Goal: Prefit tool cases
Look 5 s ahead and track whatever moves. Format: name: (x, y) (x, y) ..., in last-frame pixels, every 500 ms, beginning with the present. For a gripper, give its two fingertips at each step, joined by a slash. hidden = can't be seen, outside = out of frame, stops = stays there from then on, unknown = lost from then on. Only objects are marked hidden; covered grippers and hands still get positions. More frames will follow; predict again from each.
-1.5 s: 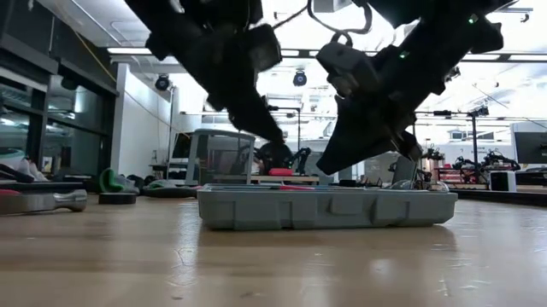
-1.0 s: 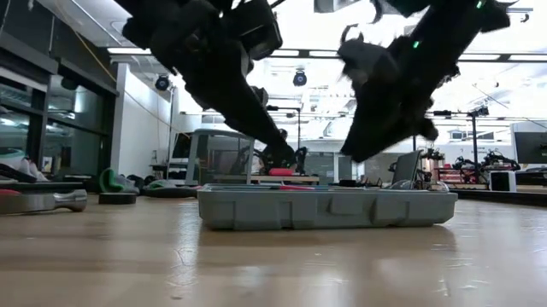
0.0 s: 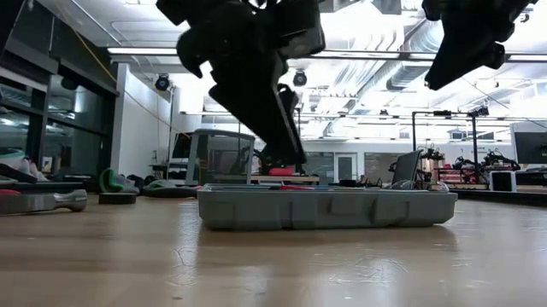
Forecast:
gray plastic tool case: (327, 207) (334, 208) (341, 209) (337, 209) (326, 208) (319, 208) stops
hex key set in red holder: (300, 188) (311, 183) (322, 178) (323, 164) (318, 143) (311, 137) (305, 155) hidden hidden hidden hidden
robot's left gripper: (304, 161)/(297, 156) (301, 192)/(296, 193) (297, 212)/(294, 213) (289, 174)/(289, 174) (303, 113)/(303, 113) (302, 151)/(302, 151) (303, 152)/(303, 151) (281, 186)/(281, 185) (266, 186)/(269, 185) (251, 159)/(257, 157) (255, 146)/(253, 139)
robot's right gripper: (430, 84)/(433, 89) (429, 85)/(432, 89) (429, 84)/(432, 89) (429, 84)/(433, 89) (424, 83)/(428, 88) (406, 86)/(413, 91) (370, 117)/(379, 121) (370, 120)/(379, 124) (375, 122)/(383, 126) (375, 123)/(383, 126) (368, 122)/(375, 127)

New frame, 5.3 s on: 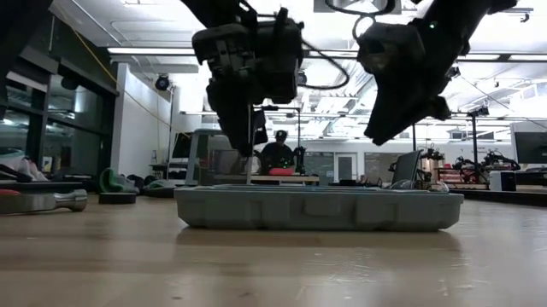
gray plastic tool case: (319, 208) (319, 208) (319, 208) (319, 208) (315, 208) (301, 206) (301, 206) (318, 208) (381, 216) (405, 206) (405, 206)
robot's left gripper: (247, 153)/(245, 147) (292, 158)/(292, 156) (290, 182)/(291, 180) (285, 188)/(287, 185) (287, 189)/(289, 188) (271, 190)/(271, 192) (270, 187)/(270, 189) (269, 208)/(269, 209) (306, 215)/(308, 208) (368, 180)/(374, 173) (341, 155)/(345, 149)
robot's right gripper: (369, 138)/(375, 143) (378, 130)/(381, 137) (411, 125)/(411, 133) (424, 123)/(423, 132) (414, 119)/(414, 128) (409, 123)/(409, 131) (402, 125)/(403, 132) (397, 126)/(399, 133) (396, 130)/(399, 138) (436, 134)/(441, 149) (434, 141)/(440, 148)

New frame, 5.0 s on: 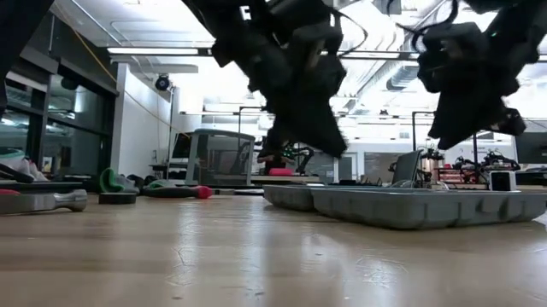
gray plastic tool case: (405, 206) (405, 206) (405, 206) (405, 195) (405, 184) (400, 192) (391, 212) stops
clear tester screwdriver: hidden hidden hidden hidden (341, 136) (327, 135) (303, 132) (287, 130) (281, 130) (283, 141) (281, 137)
robot's left gripper: (341, 155)/(345, 149) (326, 172)/(330, 168) (326, 181)/(331, 178) (323, 197)/(328, 194) (324, 200)/(329, 198) (341, 182)/(342, 181) (333, 139)/(333, 138) (272, 114)/(272, 113) (315, 142)/(315, 142) (295, 163)/(296, 162) (279, 114)/(279, 113)
robot's right gripper: (434, 141)/(440, 148) (408, 157)/(415, 167) (411, 185)/(420, 193) (391, 190)/(400, 201) (353, 124)/(359, 144) (339, 104)/(343, 126) (339, 106)/(343, 127) (312, 111)/(317, 127) (302, 99)/(305, 114) (308, 116)/(314, 131) (311, 119)/(316, 134)

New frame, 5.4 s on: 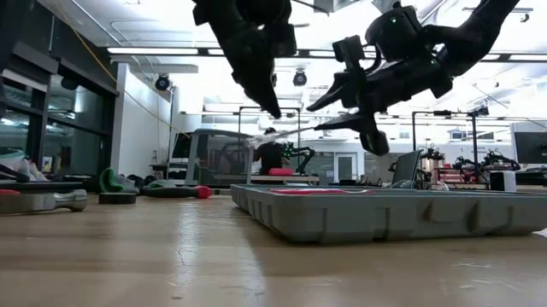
gray plastic tool case: (391, 212) (391, 212) (391, 212) (391, 212) (391, 212) (391, 212) (362, 206) (326, 199) (320, 204) (323, 206) (335, 208)
clear tester screwdriver: (279, 136) (271, 130) (247, 151) (215, 197) (215, 198) (214, 199) (213, 199) stops
red utility knife: (321, 193) (321, 193) (321, 193) (321, 193) (321, 193) (321, 193) hidden hidden (253, 188) (267, 187) (284, 187)
robot's left gripper: (279, 117)/(278, 116) (257, 144)/(257, 143) (230, 158)/(230, 158) (211, 172)/(218, 165) (289, 126)/(295, 117) (287, 139)/(290, 132) (293, 174)/(294, 168) (259, 198)/(259, 197) (262, 157)/(258, 150) (265, 196)/(258, 195) (270, 206)/(268, 205)
robot's right gripper: (308, 113)/(314, 128) (304, 106)/(309, 121) (347, 98)/(354, 114) (420, 96)/(427, 111) (470, 99)/(473, 116) (411, 129)/(417, 145) (398, 177)/(405, 192) (377, 150)/(386, 168) (380, 155)/(388, 172) (379, 159)/(388, 174) (379, 161)/(388, 176)

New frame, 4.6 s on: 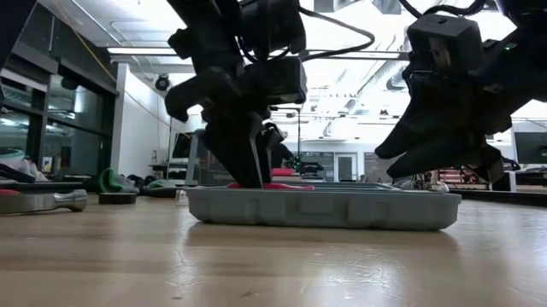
gray plastic tool case: (323, 206) (338, 209) (337, 209) (337, 209) (337, 209) (337, 209) (337, 209) (337, 209) (332, 209) (332, 209) (352, 210)
red utility knife: (270, 187) (287, 188) (273, 188) (267, 188) (267, 188) (267, 188) (267, 188) (267, 188) (266, 188) (273, 187) (277, 172)
robot's left gripper: (266, 205)/(258, 205) (277, 194)/(276, 193) (277, 112)/(277, 112) (222, 124)/(222, 124) (274, 107)/(274, 107) (273, 118)/(272, 115) (273, 147)/(271, 137) (268, 175)/(260, 171) (265, 203)/(254, 204) (248, 218)/(244, 219) (270, 177)/(267, 176)
robot's right gripper: (379, 160)/(388, 175) (379, 160)/(388, 176) (351, 92)/(358, 112) (353, 86)/(360, 106) (364, 114)/(372, 132) (358, 119)/(366, 135) (359, 120)/(367, 136) (359, 121)/(367, 137) (360, 125)/(369, 141) (365, 133)/(374, 148) (365, 132)/(374, 147)

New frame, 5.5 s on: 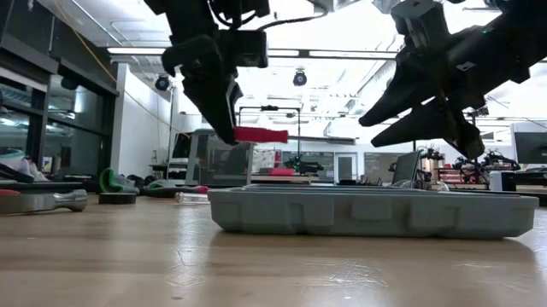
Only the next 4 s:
clear tester screwdriver: (209, 199) (209, 199) (209, 199) (209, 199) (209, 199) (209, 199) (218, 197) (224, 195) (224, 195)
red utility knife: (255, 135) (229, 165) (195, 190) stops
robot's left gripper: (235, 144)/(233, 143) (211, 169)/(212, 169) (185, 201)/(187, 201) (199, 168)/(207, 165) (218, 174)/(218, 174) (219, 202)/(219, 202) (226, 197)/(226, 197) (239, 157)/(239, 157) (260, 123)/(260, 123)
robot's right gripper: (362, 128)/(371, 144) (362, 128)/(371, 144) (363, 128)/(372, 144) (363, 129)/(372, 144) (361, 134)/(371, 149) (364, 137)/(373, 152) (364, 137)/(373, 152) (360, 129)/(370, 145) (377, 108)/(384, 131)

